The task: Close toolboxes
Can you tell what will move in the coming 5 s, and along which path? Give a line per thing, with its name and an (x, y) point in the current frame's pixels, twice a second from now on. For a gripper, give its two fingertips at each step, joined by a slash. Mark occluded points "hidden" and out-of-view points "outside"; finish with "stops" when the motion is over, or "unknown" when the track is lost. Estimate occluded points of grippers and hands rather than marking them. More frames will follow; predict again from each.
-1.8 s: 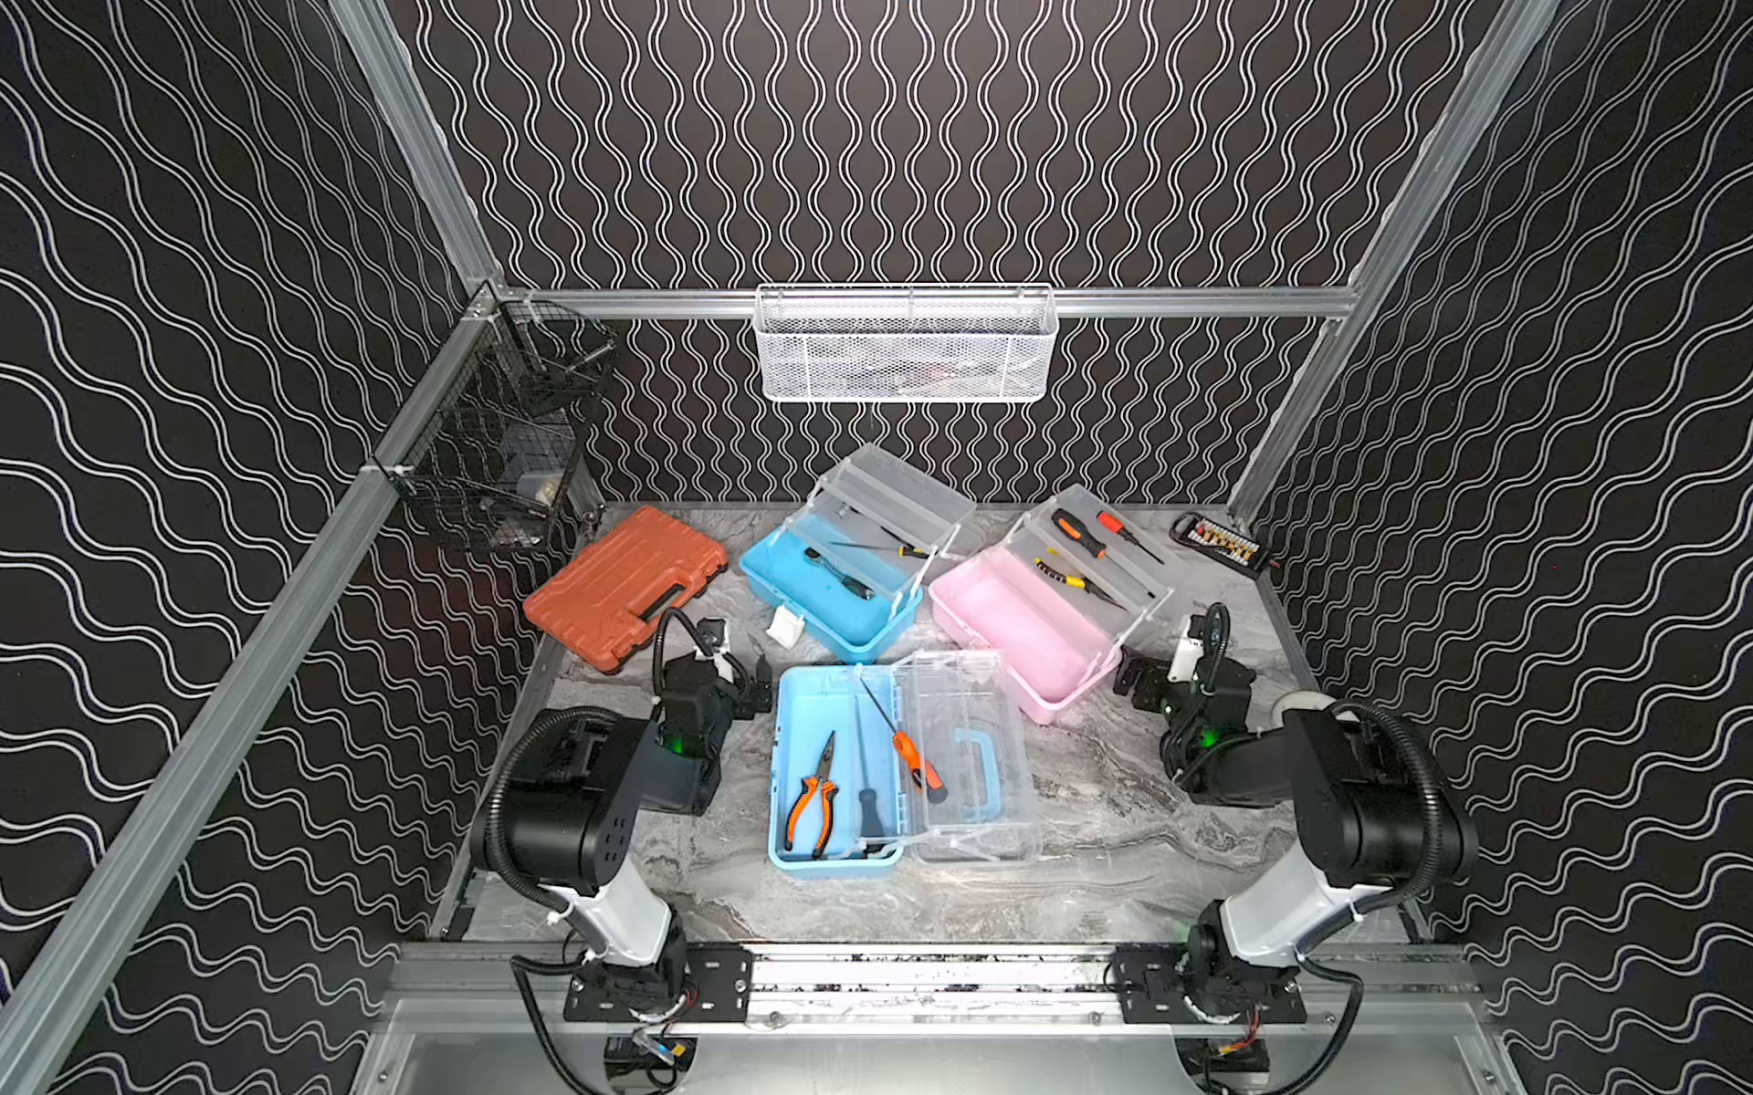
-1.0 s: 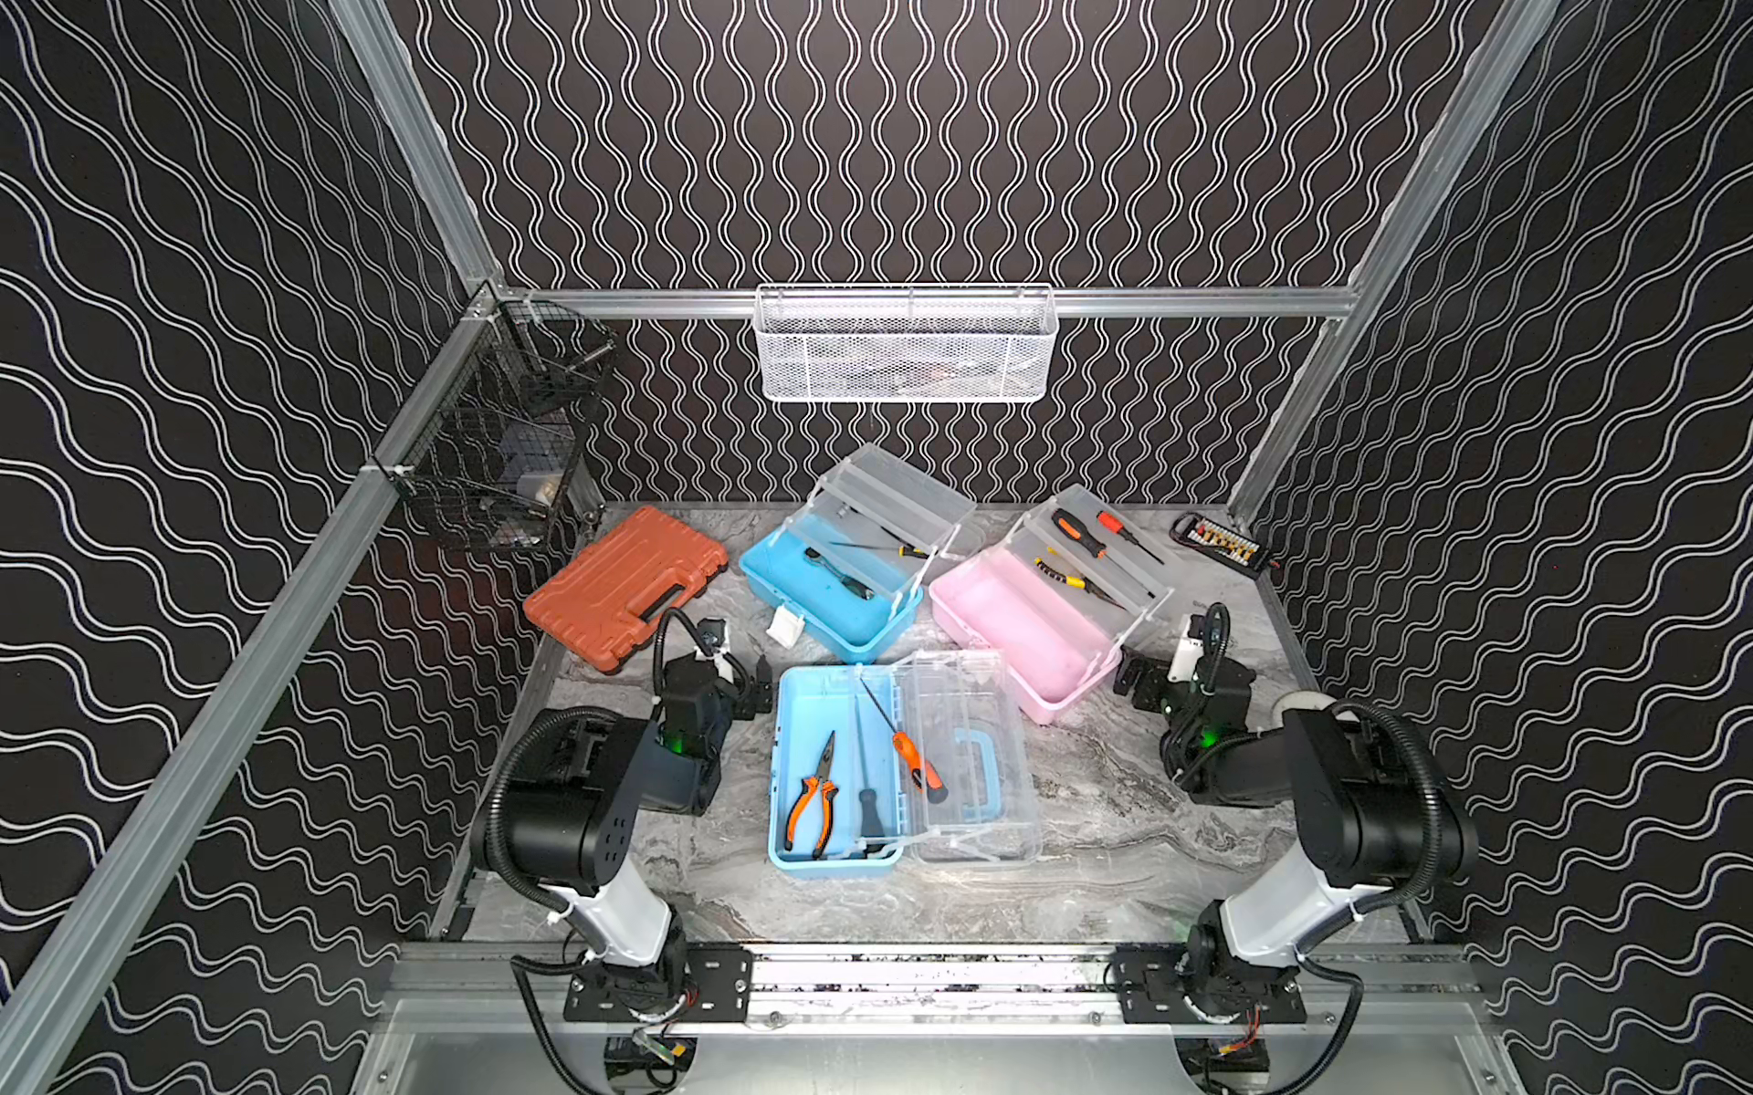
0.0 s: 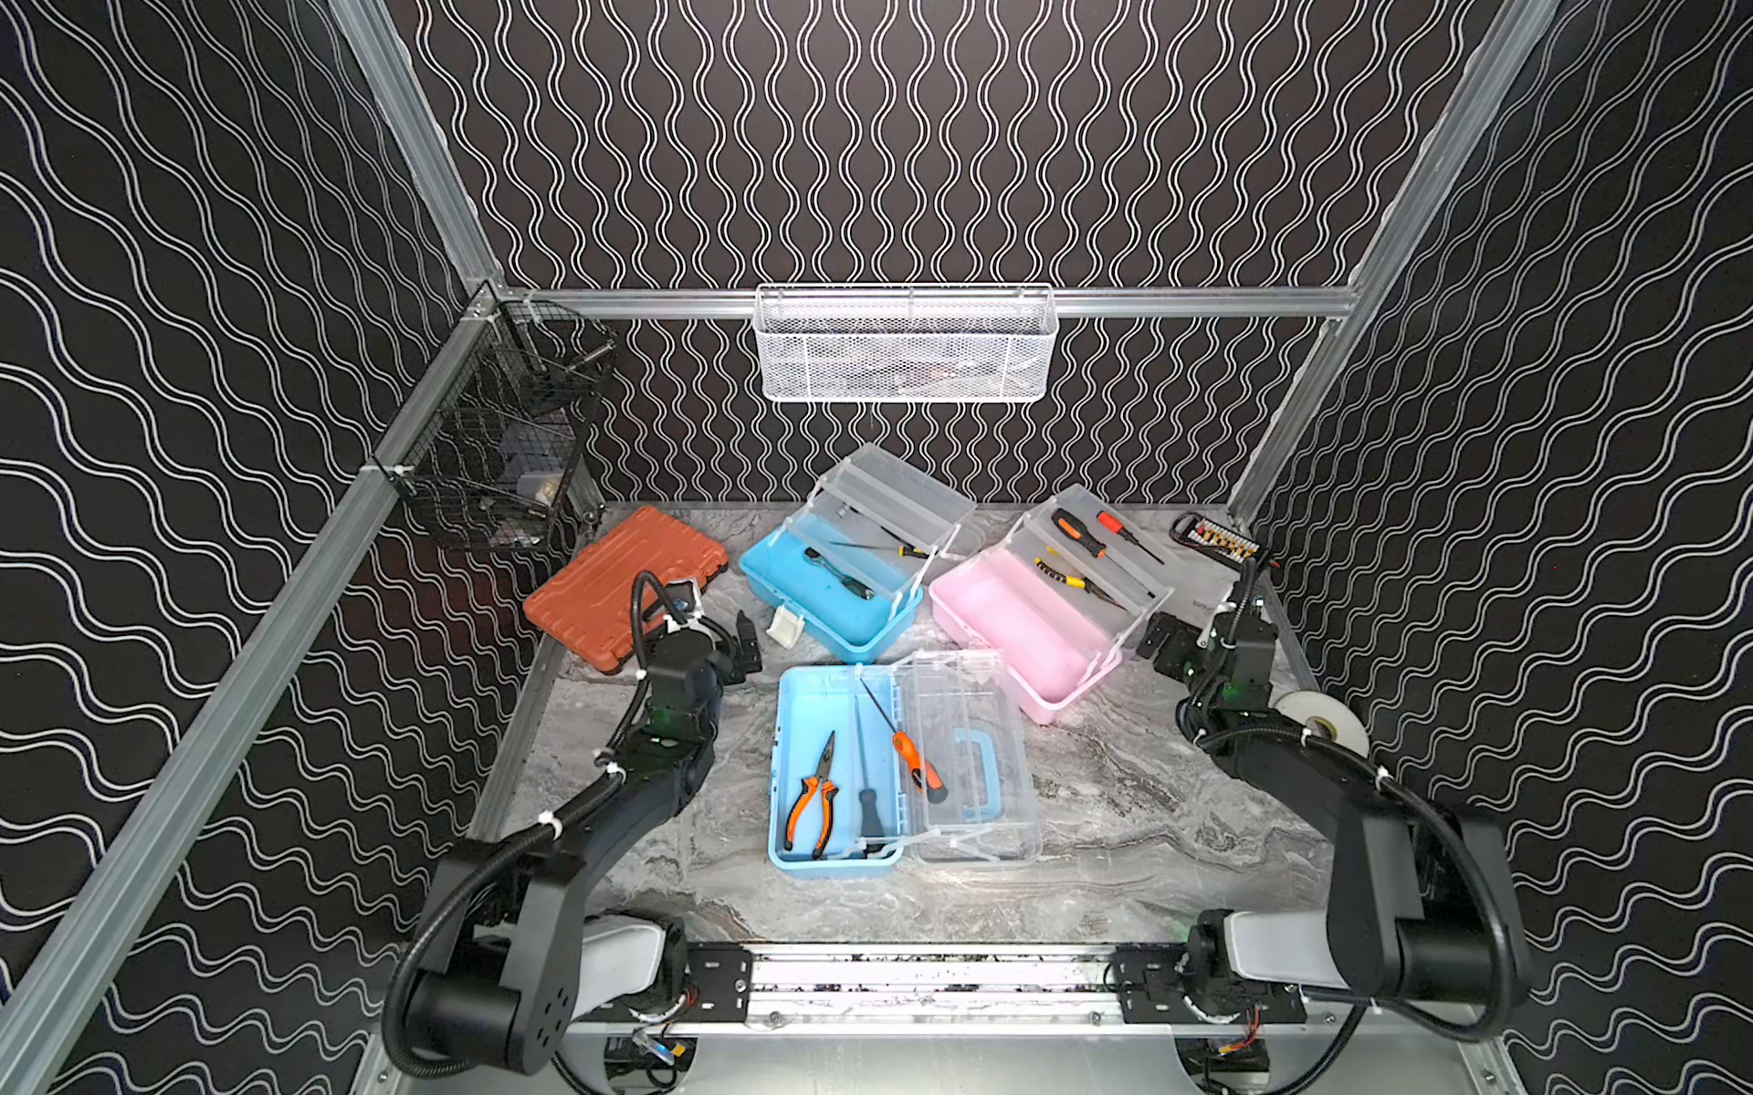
orange-handled screwdriver: (904, 742) (904, 742) (904, 742) (904, 742) (902, 742) (900, 742) (904, 742) (907, 742) (898, 740) (883, 735) (864, 731)
robot's left gripper: (670, 625)/(742, 615) (684, 695)/(756, 671) (701, 754)/(772, 731) (677, 768)/(750, 745) (683, 781)/(753, 754) stops
robot's right gripper: (1154, 617)/(1216, 644) (1121, 651)/(1169, 688) (1080, 709)/(1119, 737) (1048, 771)/(1090, 792) (1020, 772)/(1067, 788) (1013, 759)/(1060, 772) (1004, 745)/(1042, 756) (1007, 746)/(1039, 754) (1001, 722)/(1031, 729) (983, 701)/(1014, 707) (942, 684)/(974, 685)

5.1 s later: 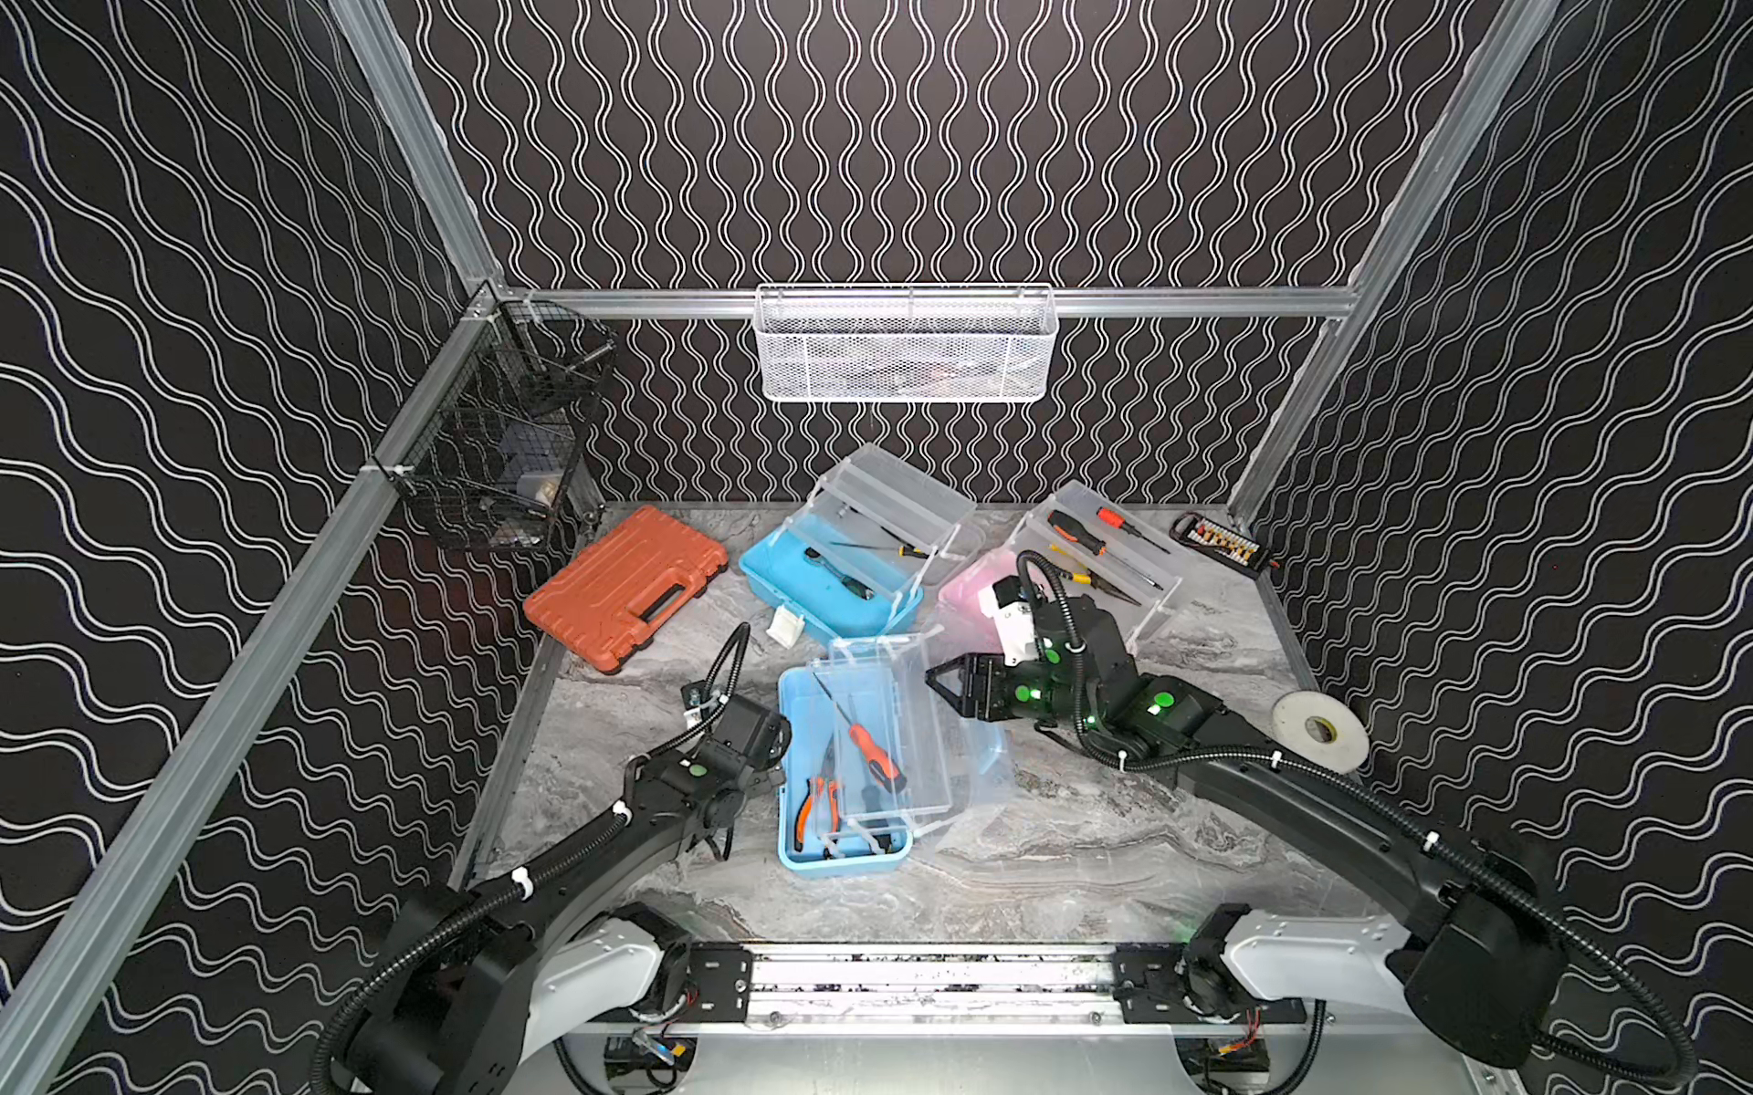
light blue toolbox with clear lid: (890, 753) (902, 759) (909, 761) (909, 761) (909, 759) (909, 756) (907, 753) (896, 755) (871, 767) (859, 772) (857, 772)
orange-handled screwdriver: (860, 731) (893, 743) (894, 751) (892, 751) (893, 750) (888, 748) (875, 742) (856, 742) (812, 765) (796, 775) (797, 775)
robot's right gripper: (925, 680)/(956, 679) (868, 722)/(902, 716) (852, 703)/(893, 694) (917, 670)/(969, 668) (995, 712)/(1042, 730) (965, 708)/(1011, 719) (912, 720)/(975, 710) (875, 722)/(942, 700) (844, 730)/(912, 700) stops

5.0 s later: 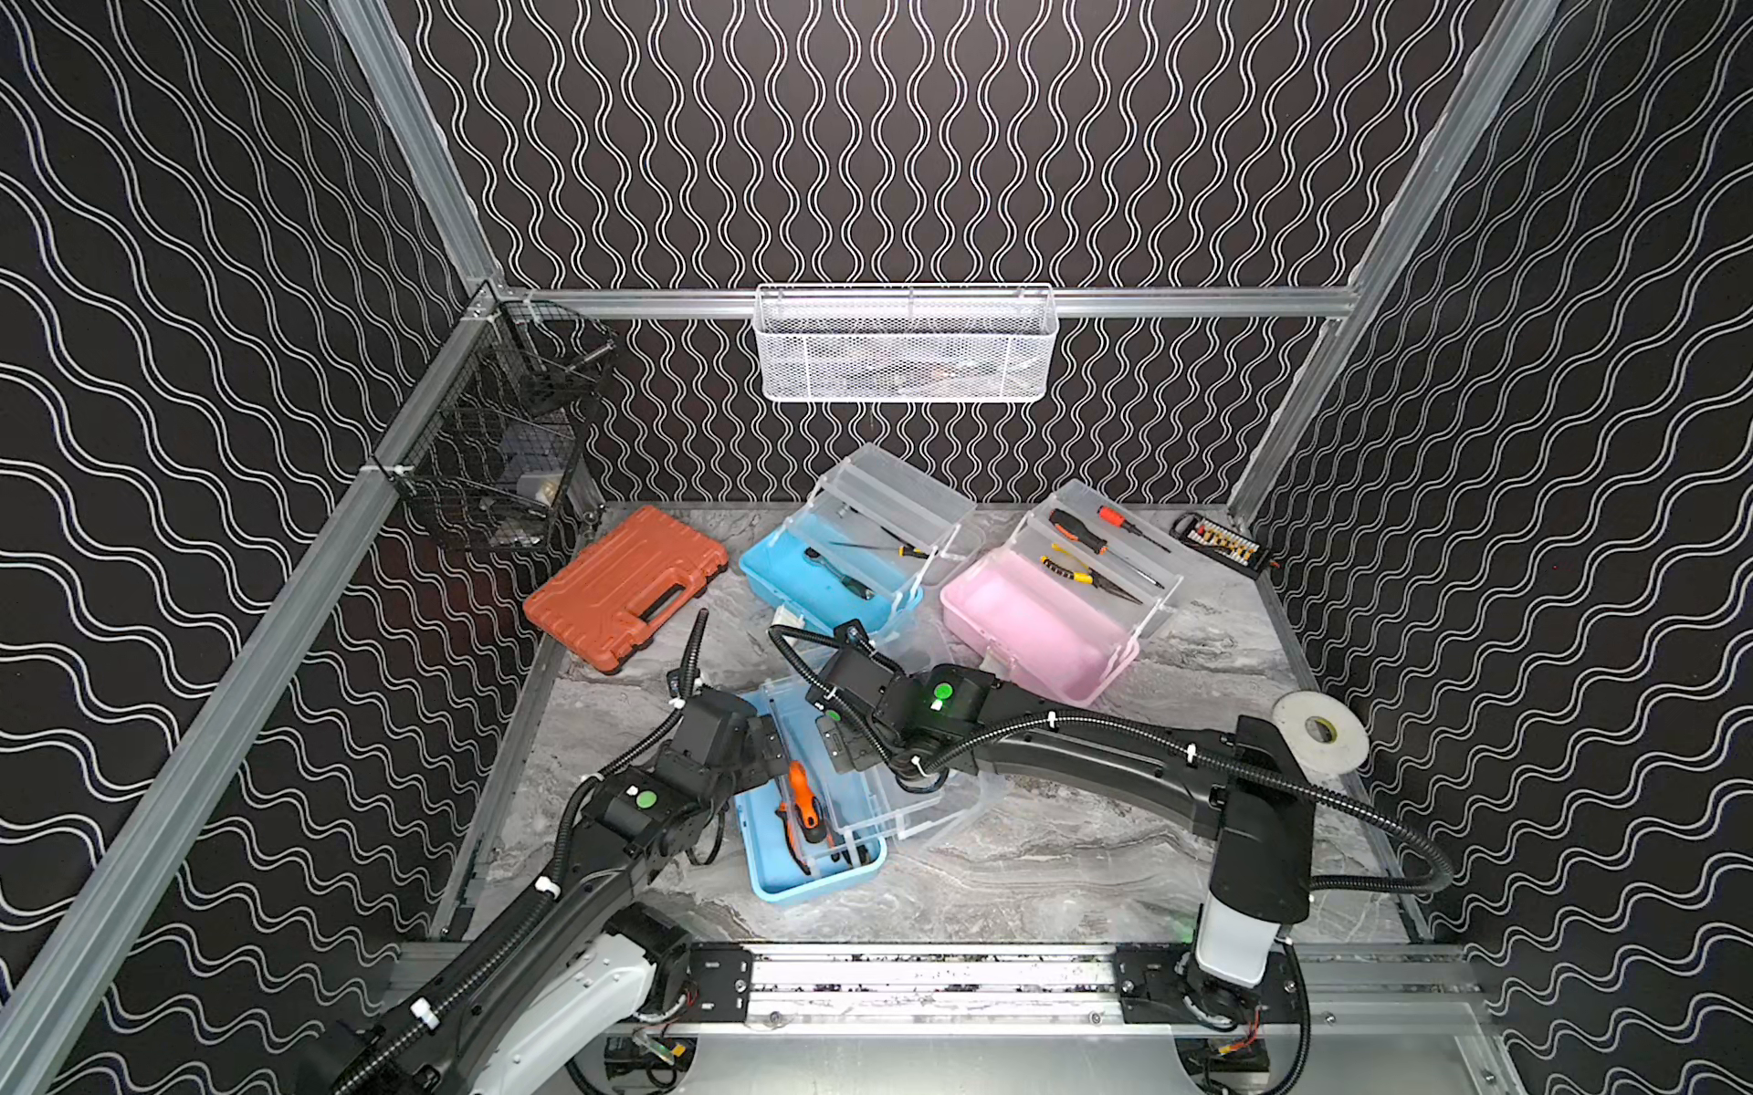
light blue toolbox with clear lid: (857, 772) (857, 772) (862, 765) (867, 760) (868, 758) (856, 758) (840, 762) (825, 769) (809, 778) stops
robot's left gripper: (703, 758)/(773, 732) (709, 770)/(777, 744) (711, 763)/(776, 734) (712, 763)/(776, 733) (711, 764)/(775, 733) (709, 764)/(774, 734) (682, 748)/(753, 718) (641, 760)/(715, 724) (640, 766)/(715, 729) (645, 799)/(717, 760) (650, 799)/(721, 760)
robot's right gripper: (836, 729)/(903, 698) (835, 727)/(903, 695) (848, 702)/(920, 669) (963, 638)/(1034, 635) (954, 689)/(998, 699) (920, 693)/(951, 704) (864, 715)/(909, 704) (818, 747)/(872, 716) (798, 767)/(853, 732) (825, 750)/(885, 723) (799, 764)/(859, 732)

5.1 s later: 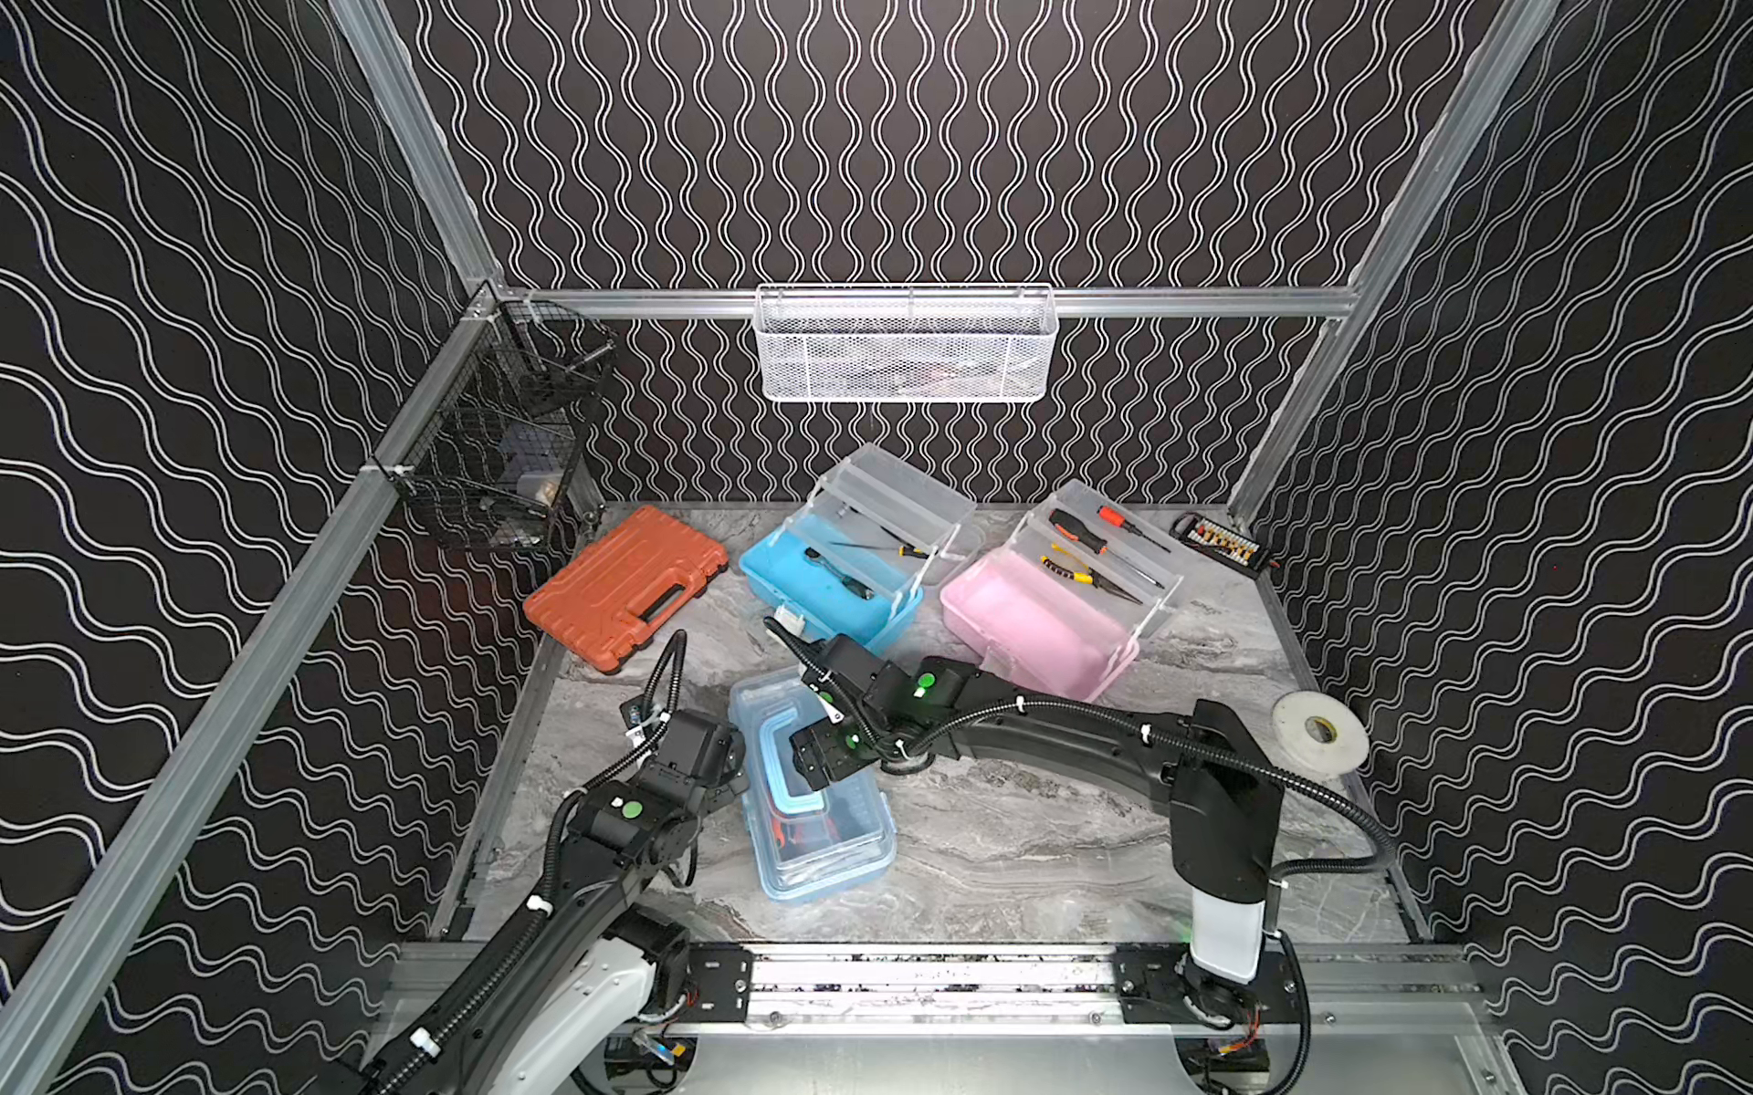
light blue toolbox with clear lid: (814, 783) (834, 772) (884, 752) (925, 733) stops
orange-handled screwdriver: (781, 794) (799, 785) (853, 770) (898, 754) stops
orange-handled pliers: (805, 819) (828, 807) (881, 787) (924, 768) stops
robot's left gripper: (651, 797)/(722, 759) (656, 791)/(727, 754) (680, 785)/(749, 753) (716, 784)/(782, 760) (764, 763)/(829, 765) (793, 758)/(857, 776) (797, 760)/(862, 780) (825, 769)/(886, 802) (823, 760)/(888, 790) stops
robot's right gripper: (798, 763)/(855, 733) (822, 753)/(877, 718) (878, 729)/(936, 699) (935, 703)/(1002, 679) (941, 722)/(1008, 693) (904, 733)/(941, 719) (914, 732)/(929, 727) stops

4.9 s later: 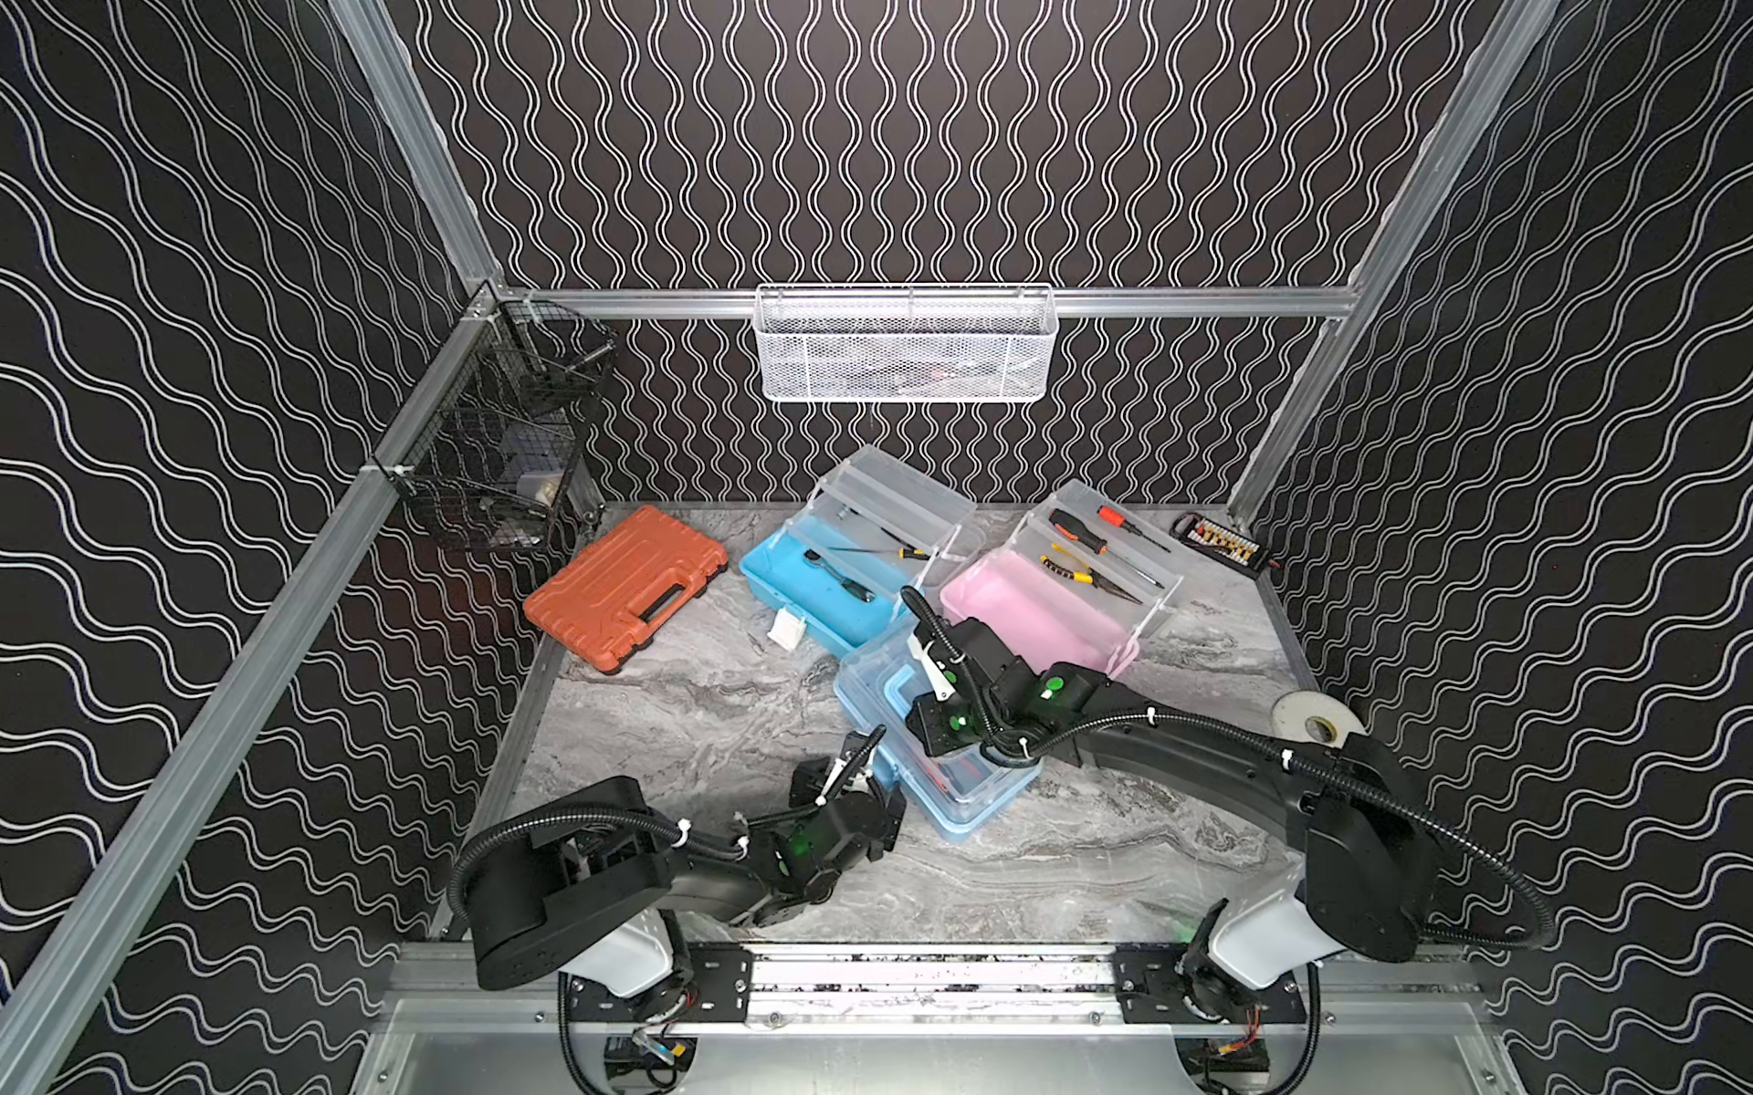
robot's left gripper: (828, 761)/(894, 784) (800, 750)/(871, 762) (825, 765)/(890, 789) (815, 758)/(882, 772) (775, 747)/(847, 747) (798, 734)/(870, 740) (799, 728)/(871, 733) (814, 721)/(884, 725) (816, 738)/(884, 742) (809, 724)/(877, 725) (761, 749)/(831, 736)

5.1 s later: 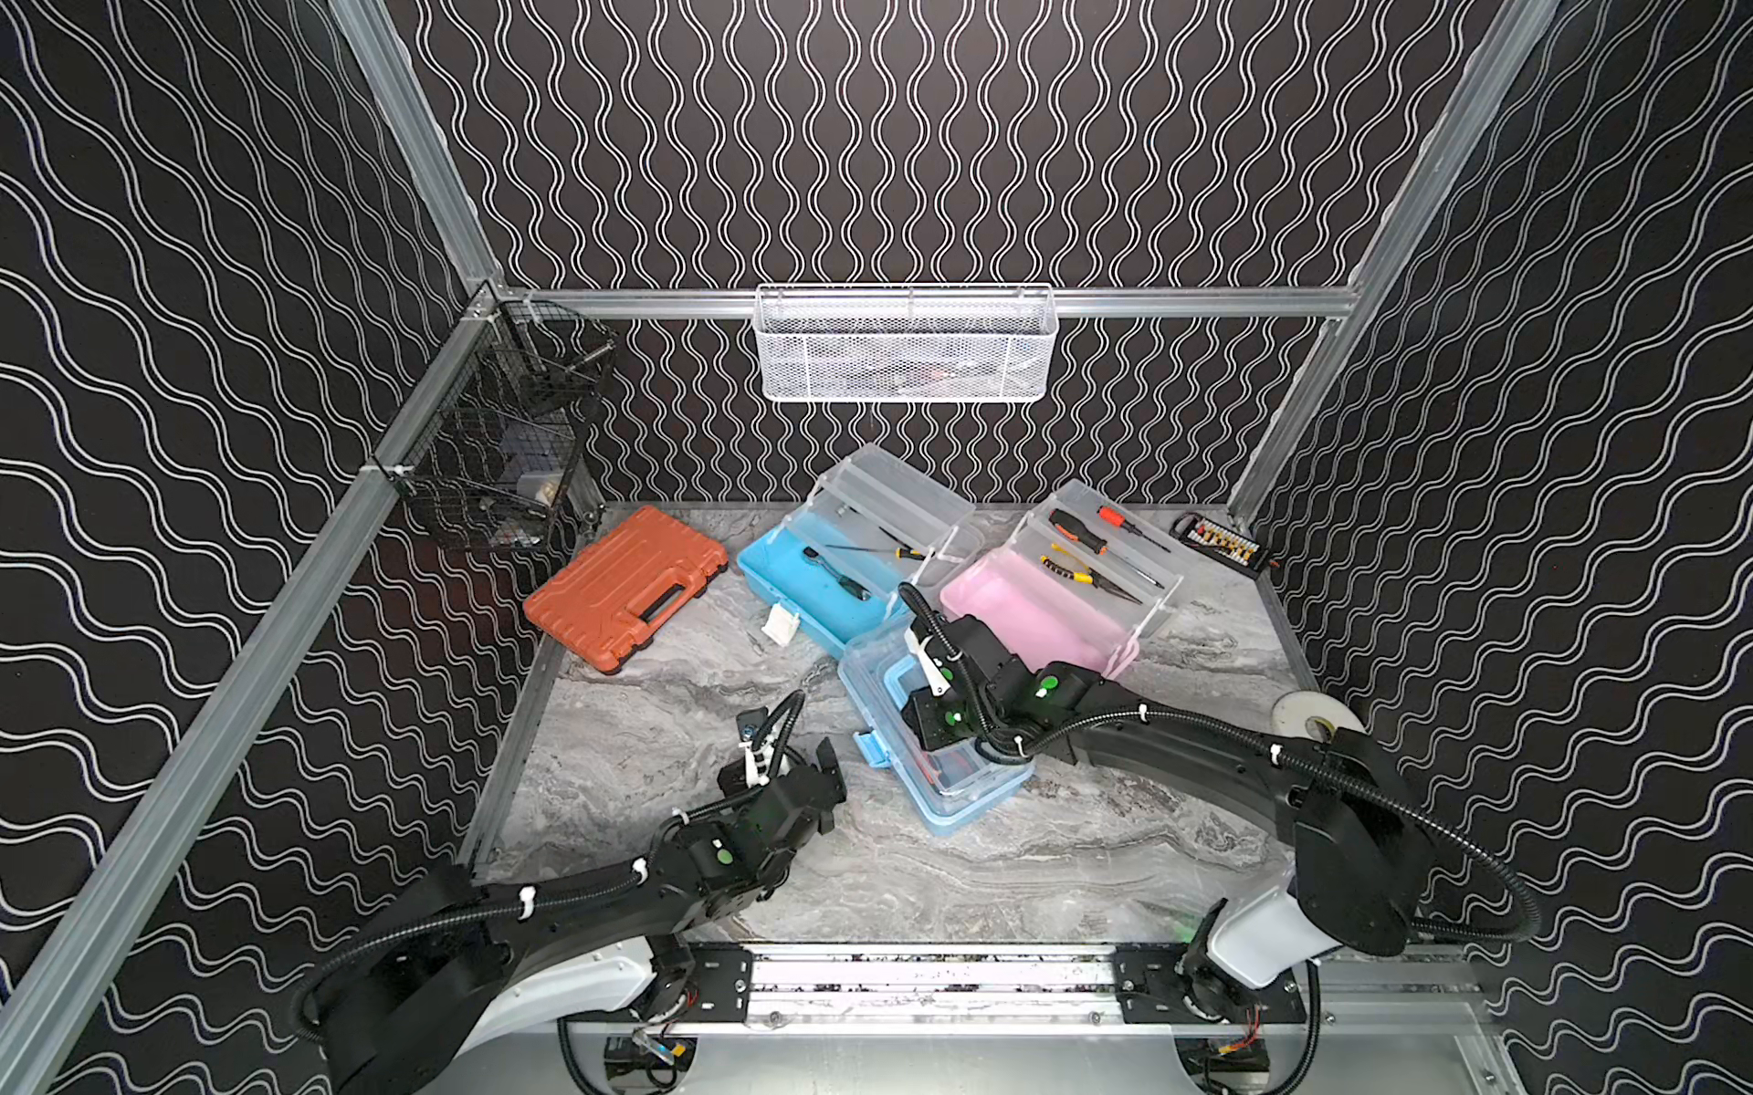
light blue toolbox with clear lid: (937, 725) (937, 725) (937, 725) (937, 724) (937, 723) (932, 725) (950, 714) (948, 712) (891, 722) (831, 746) (766, 729)
orange-handled screwdriver: (912, 747) (912, 747) (912, 747) (912, 746) (912, 745) (908, 747) (925, 736) (923, 734) (867, 744) (809, 768) (746, 754)
orange-handled pliers: (934, 761) (934, 761) (934, 761) (934, 760) (934, 758) (932, 760) (950, 749) (948, 747) (894, 758) (836, 781) (771, 765)
robot's left gripper: (758, 755)/(827, 741) (792, 744)/(860, 736) (797, 741)/(865, 735) (798, 741)/(865, 735) (803, 741)/(869, 733) (791, 707)/(862, 696) (744, 716)/(821, 706) (730, 717)/(808, 707) (714, 716)/(793, 704) (694, 716)/(776, 702) (662, 724)/(743, 704)
robot's right gripper: (904, 723)/(921, 718) (900, 719)/(916, 713) (899, 717)/(915, 711) (898, 717)/(914, 711) (891, 710)/(907, 704) (882, 710)/(915, 699) (944, 698)/(1004, 684) (958, 708)/(1016, 692) (901, 722)/(948, 699) (839, 748)/(882, 718) (768, 723)/(812, 697)

